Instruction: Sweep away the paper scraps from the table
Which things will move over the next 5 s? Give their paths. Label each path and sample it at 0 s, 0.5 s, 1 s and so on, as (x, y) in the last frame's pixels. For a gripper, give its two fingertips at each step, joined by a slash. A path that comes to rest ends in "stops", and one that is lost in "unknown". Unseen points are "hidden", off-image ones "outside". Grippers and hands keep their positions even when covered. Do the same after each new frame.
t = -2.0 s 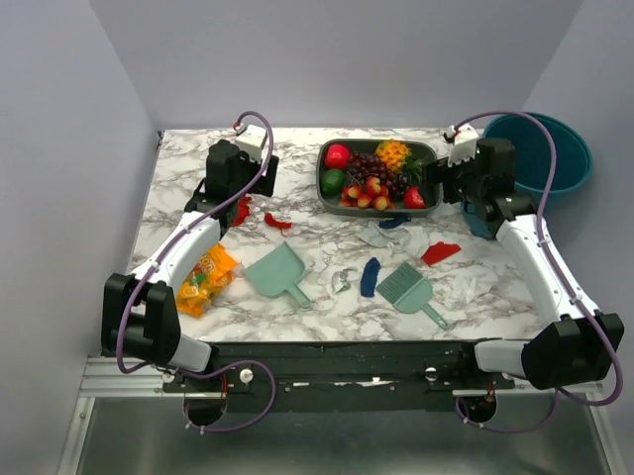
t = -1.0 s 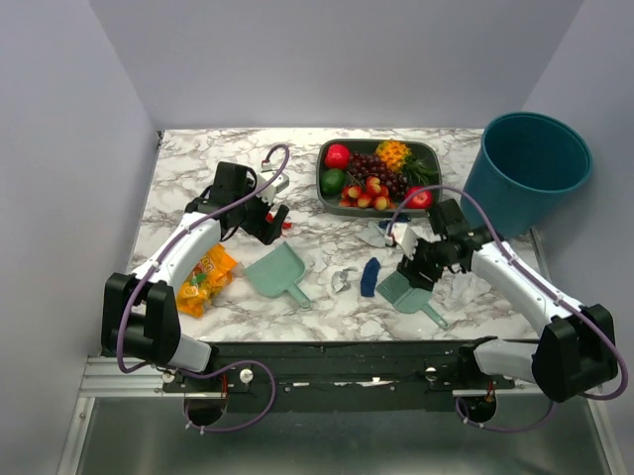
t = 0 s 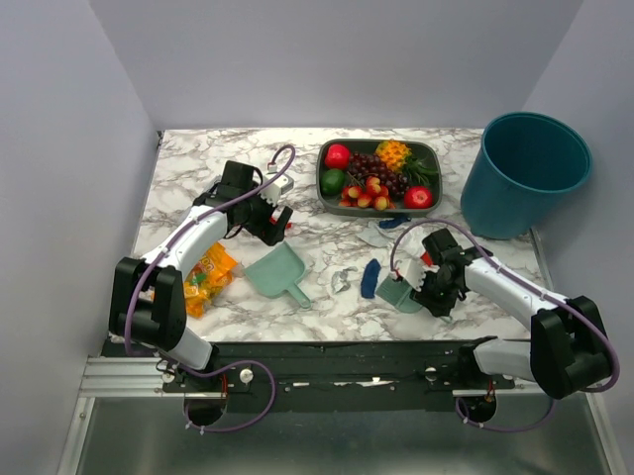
green hand brush: (408, 294) (399, 276) (389, 243) (361, 231) (334, 220) (332, 220) (323, 217) (315, 215) (315, 214) (316, 215) (331, 143)
robot's left gripper: (262, 220)/(284, 238) (282, 208)/(302, 228) (308, 192)/(326, 207) (323, 202)/(337, 211) (328, 202)/(341, 210) (333, 203)/(339, 207) (330, 204)/(330, 204) (323, 209)/(323, 209) (325, 204)/(325, 204) (323, 193)/(328, 203) (303, 146)/(316, 149)
robot's right gripper: (434, 314)/(436, 306) (431, 293)/(434, 288) (418, 264)/(421, 258) (389, 239)/(391, 233) (365, 229)/(366, 223) (363, 229)/(364, 223) (354, 209)/(361, 188) (337, 212)/(341, 193) (331, 207)/(333, 197) (334, 198)/(334, 198) (354, 140)/(354, 140)

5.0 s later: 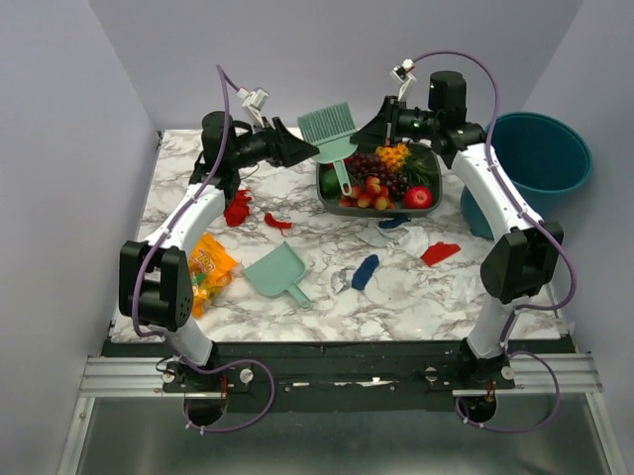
green hand brush: (332, 139) (331, 140) (329, 156) (333, 184) (344, 174) (361, 147) (357, 143) (356, 133) (355, 135) (334, 139) (263, 147)
robot's left gripper: (306, 145)/(318, 148) (323, 144)/(324, 144) (318, 162)/(319, 162) (322, 190)/(322, 190) (321, 180)/(326, 192) (302, 158)/(311, 161) (312, 152)/(318, 152) (327, 154)/(329, 155) (330, 153)/(330, 153) (317, 160)/(317, 160) (242, 164)/(242, 164)
robot's right gripper: (352, 140)/(352, 140) (350, 141)/(353, 140) (357, 154)/(364, 126) (341, 202)/(338, 174) (342, 186)/(342, 186) (368, 153)/(368, 153) (364, 149)/(364, 149) (363, 136)/(363, 136) (361, 136)/(361, 136) (362, 139)/(366, 137) (331, 225)/(338, 205)

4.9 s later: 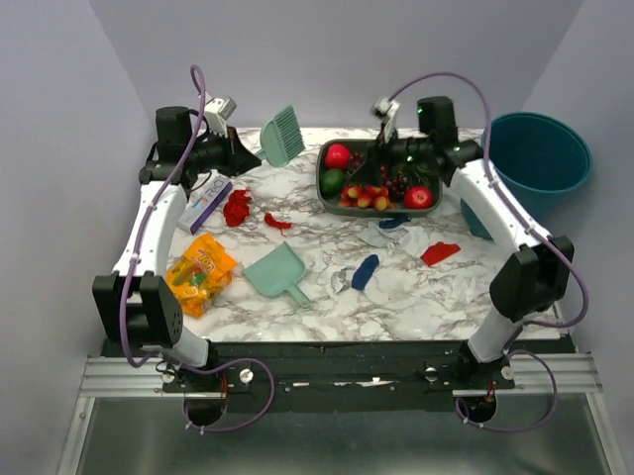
green hand brush: (278, 141) (220, 165) (212, 175) (210, 179) (208, 184) (214, 180) (218, 177) (256, 182) (257, 172) hidden (252, 187)
green dustpan: (278, 274) (278, 274) (278, 274) (276, 275) (270, 281) (282, 257) (323, 267) (373, 304) (382, 315) (382, 308) (376, 296)
robot's left gripper: (260, 160)/(260, 160) (213, 184)/(213, 184) (206, 199)/(206, 199) (204, 203)/(204, 203) (201, 211)/(201, 211) (204, 206)/(204, 206) (205, 208)/(205, 208) (243, 189)/(243, 189) (239, 174)/(239, 174) (223, 176)/(223, 176) (232, 188)/(232, 188)
robot's right gripper: (349, 180)/(358, 164) (310, 282)/(318, 258) (294, 299)/(312, 278) (291, 305)/(307, 289) (295, 309)/(304, 299) (321, 290)/(322, 288) (358, 286)/(359, 280) (424, 316)/(425, 308) (427, 327)/(427, 320) (428, 319)/(429, 312) (423, 313)/(425, 307)

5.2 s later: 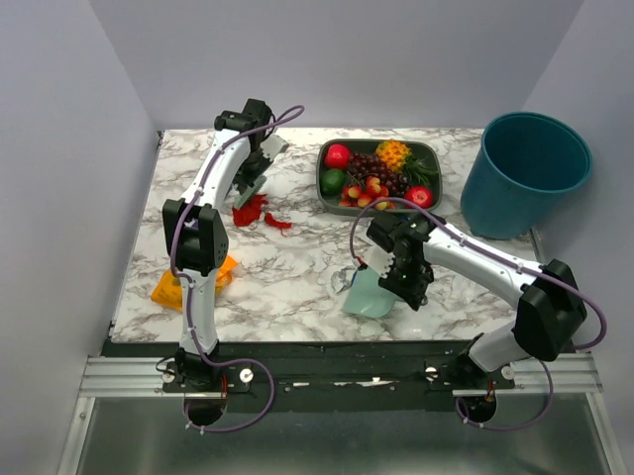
green hand brush: (252, 187) (276, 200) (276, 196) (267, 215) (301, 231) (308, 234) (298, 218) (294, 205) (302, 194) (313, 172) (327, 155)
green dustpan: (374, 292) (361, 283) (348, 273) (348, 274) (345, 272) (341, 269) (330, 260) (321, 248) (321, 245) (321, 225) (324, 214)
large crumpled red paper scrap: (249, 210) (285, 227) (299, 243) (302, 245) (322, 257) (331, 261) (313, 249) (304, 236) (308, 230) (321, 205) (328, 198)
thin twisted red paper scrap: (277, 223) (301, 241) (313, 261) (316, 262) (339, 269) (347, 268) (338, 259) (331, 246) (331, 244) (338, 227) (342, 219)
small crumpled grey paper scrap: (342, 280) (332, 279) (321, 280) (322, 280) (331, 281) (336, 279) (323, 268) (316, 253) (315, 251) (320, 229) (324, 222)
robot's left gripper: (241, 193)/(241, 193) (274, 209)/(274, 209) (257, 198)/(257, 198) (253, 217)/(253, 217) (290, 234)/(290, 234) (290, 235)/(290, 235) (278, 218)/(278, 218) (273, 209)/(273, 209) (281, 197)/(281, 197) (288, 176)/(288, 176) (297, 161)/(297, 161)
robot's right gripper: (416, 306)/(418, 300) (393, 290)/(396, 284) (385, 286)/(388, 281) (385, 287)/(388, 282) (382, 284)/(385, 279) (380, 284)/(383, 279) (370, 275)/(372, 269) (361, 265)/(364, 259) (358, 268)/(360, 262) (357, 250)/(360, 245) (362, 239)/(365, 234)

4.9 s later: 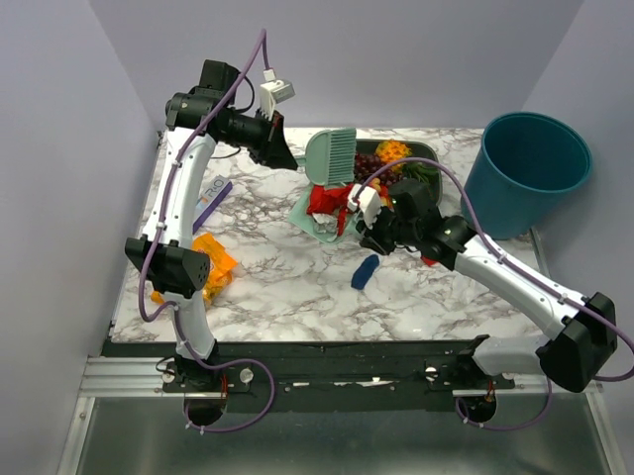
green hand brush: (326, 157) (335, 143) (317, 117) (304, 129) (291, 141) (286, 147) (287, 146) (293, 156) (324, 202) (380, 241) (392, 244)
green dustpan: (324, 215) (328, 209) (333, 204) (413, 163) (493, 121) (550, 116) (565, 128) (563, 108) (460, 101) (452, 126) (460, 122)
large crumpled red paper scrap: (327, 199) (333, 193) (337, 189) (417, 149) (497, 109) (551, 103) (550, 117) hidden hidden hidden hidden
thin twisted red paper scrap: (342, 220) (345, 216) (350, 213) (421, 176) (492, 139) (547, 137) hidden hidden hidden hidden hidden
small crumpled grey paper scrap: (324, 223) (327, 218) (332, 217) (406, 171) (480, 126) (537, 122) (537, 143) hidden hidden hidden hidden
robot's left gripper: (296, 164)/(296, 164) (302, 153)/(302, 153) (287, 132)/(287, 132) (268, 154)/(268, 154) (267, 163)/(267, 163) (268, 164)/(268, 164) (270, 162)/(270, 162) (270, 164)/(270, 164) (298, 216)/(298, 216) (361, 238)/(361, 238) (379, 244)/(379, 244)
robot's right gripper: (362, 241)/(365, 235) (365, 237)/(368, 231) (369, 236)/(373, 230) (393, 196)/(398, 190) (495, 152)/(503, 151) (573, 166)/(581, 163) (602, 185)/(607, 178) outside (477, 161)/(483, 155) (475, 177)/(483, 173) (474, 175)/(481, 172)

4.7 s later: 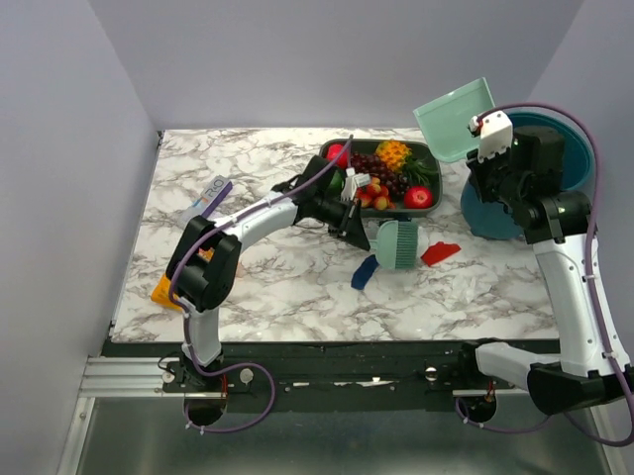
green hand brush: (393, 244) (392, 244) (391, 244) (367, 247) (321, 230) (275, 197) (251, 184) (278, 211) (320, 238) (315, 239) (299, 220)
green dustpan: (459, 123) (461, 121) (463, 119) (452, 140) (429, 192) (406, 243) (390, 263) (387, 271) (371, 266) (364, 262) (368, 267)
long blue paper scrap: (365, 272) (365, 272) (365, 272) (359, 279) (351, 288) (346, 291) (346, 291) (346, 291) (349, 294) (356, 304) (355, 303)
small dark blue paper scrap: (394, 222) (393, 221) (393, 221) (369, 221) (341, 220) (331, 219) (331, 219) (338, 220) (355, 225) stops
flat grey paper scrap: (376, 236) (376, 236) (375, 236) (349, 237) (314, 239) (297, 239) (297, 239) (307, 246) (336, 276) (339, 306) (336, 312)
crumpled white paper scrap: (412, 240) (411, 240) (410, 239) (385, 240) (353, 240) (338, 238) (338, 238) (342, 242) (353, 251) (356, 252) (350, 257)
robot's left gripper: (369, 247)/(369, 247) (381, 241)/(381, 241) (375, 249)/(375, 249) (354, 255)/(354, 255) (314, 255)/(314, 255) (258, 205)/(258, 205) (238, 189)/(238, 189) (263, 216)/(263, 216) (307, 244)/(307, 244) (300, 233)/(300, 233) (278, 220)/(278, 220)
robot's right gripper: (475, 177)/(482, 174) (475, 175)/(483, 172) (478, 174)/(486, 171) (476, 184)/(484, 181) (459, 234)/(464, 229) (443, 273)/(445, 267) (429, 281)/(432, 275) (423, 281)/(426, 276) (411, 277)/(413, 272) (402, 275)/(404, 270) (408, 282)/(410, 276)

